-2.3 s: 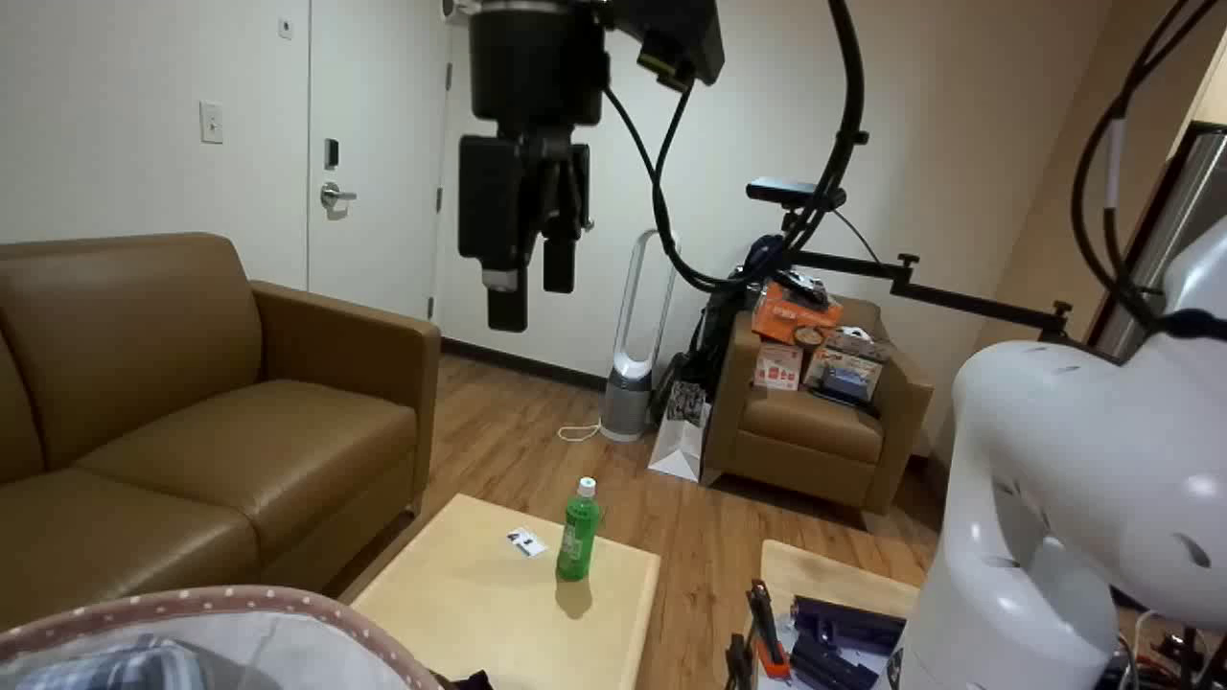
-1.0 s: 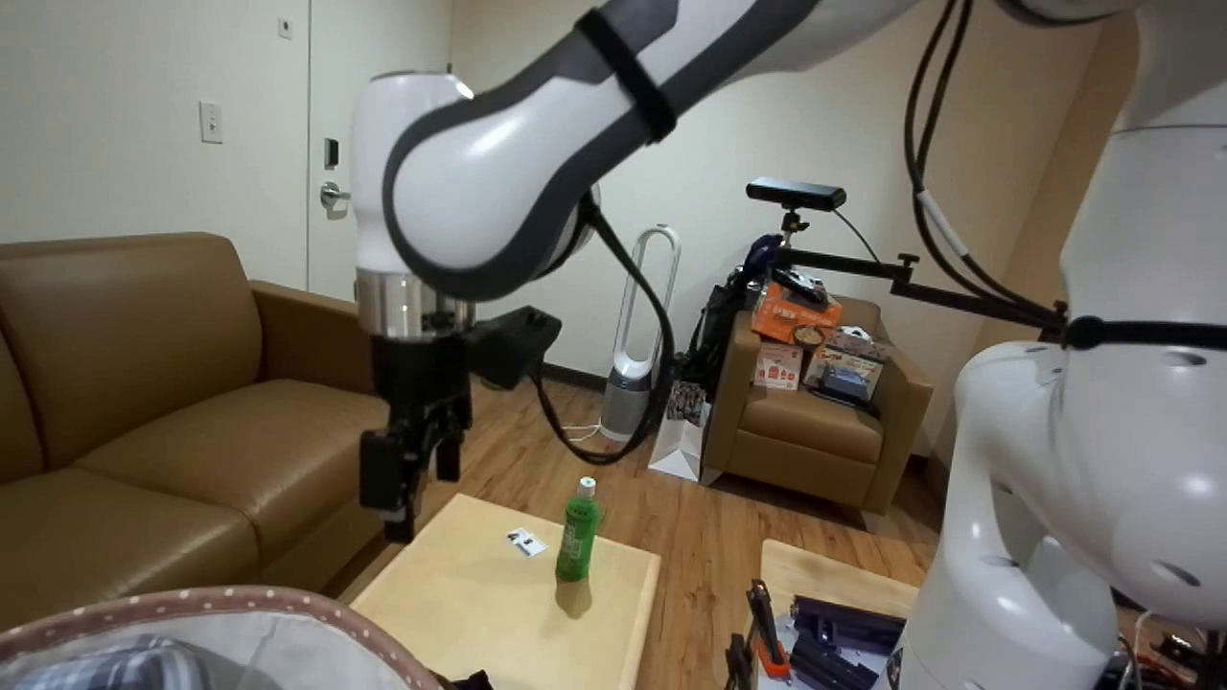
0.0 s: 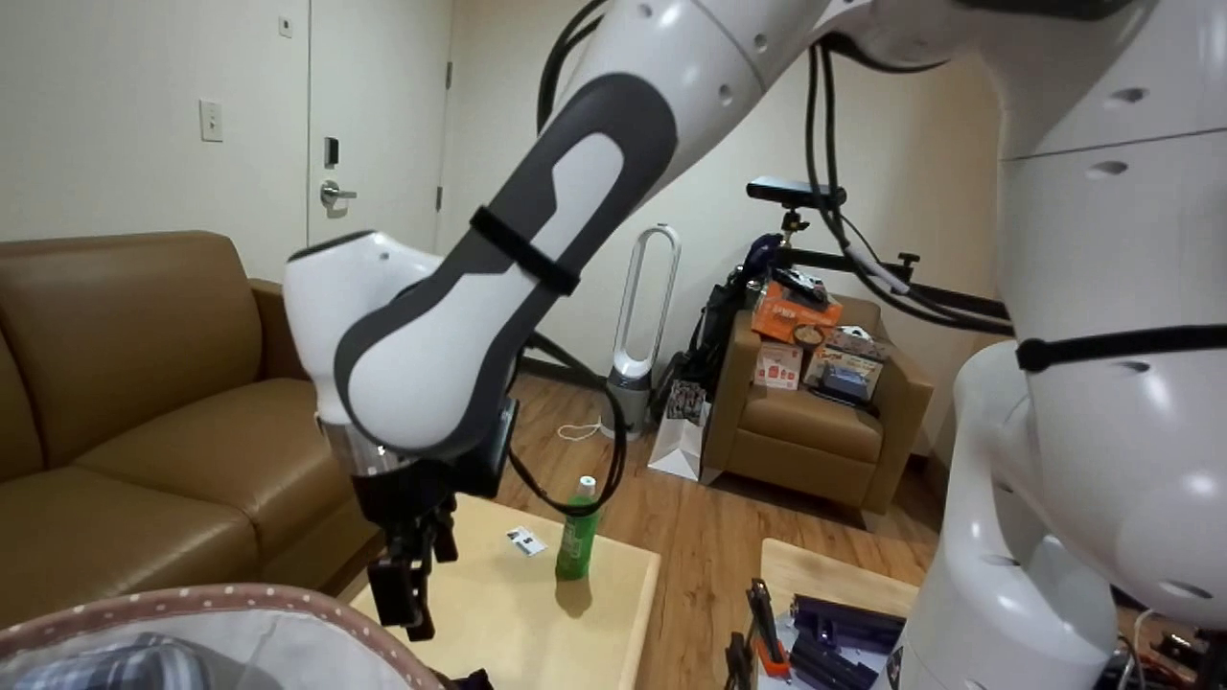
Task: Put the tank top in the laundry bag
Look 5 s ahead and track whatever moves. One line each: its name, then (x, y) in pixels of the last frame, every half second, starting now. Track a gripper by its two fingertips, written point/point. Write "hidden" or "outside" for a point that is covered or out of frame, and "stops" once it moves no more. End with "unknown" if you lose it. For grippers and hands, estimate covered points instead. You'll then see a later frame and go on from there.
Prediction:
dark navy tank top: (453, 684) (453, 684) (453, 684) (453, 684) (453, 684) (453, 684) (453, 684) (453, 684) hidden hidden (393, 655)
gripper: (450, 557)/(425, 628) (440, 626)/outside (445, 637)/outside (399, 685)/outside outside outside outside outside outside (376, 683)/outside (385, 664)/(391, 672)

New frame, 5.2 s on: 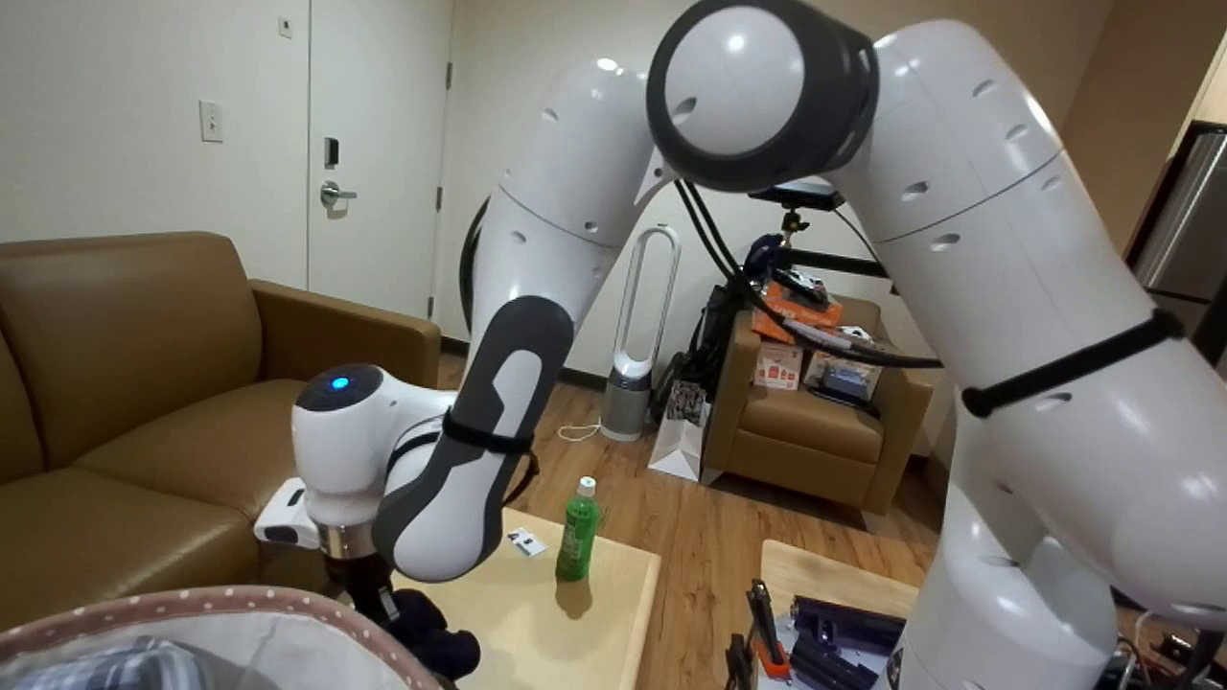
dark navy tank top: (393, 655) (373, 601) (332, 528) (285, 451) (264, 441) (171, 489) (177, 596) (201, 627) hidden hidden hidden
gripper: (375, 623)/(380, 631) (360, 532)/(366, 542) (355, 504)/(361, 514) (305, 356)/(313, 369) (313, 351)/(322, 364) (180, 349)/(197, 367) (110, 497)/(135, 515) outside outside outside outside

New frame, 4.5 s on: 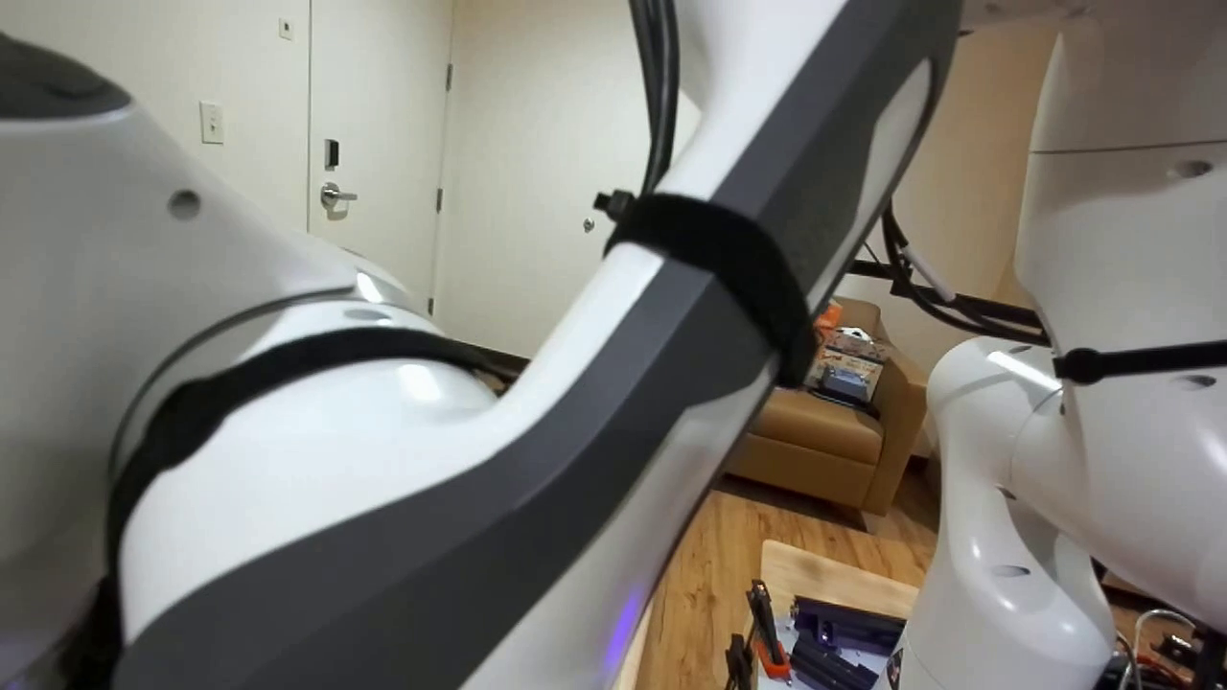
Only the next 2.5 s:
dark navy tank top: hidden (77, 661) (150, 654) (169, 652) stops
gripper: outside outside outside (158, 401)/(191, 529) (383, 408)/(389, 508) (393, 509)/(364, 609)

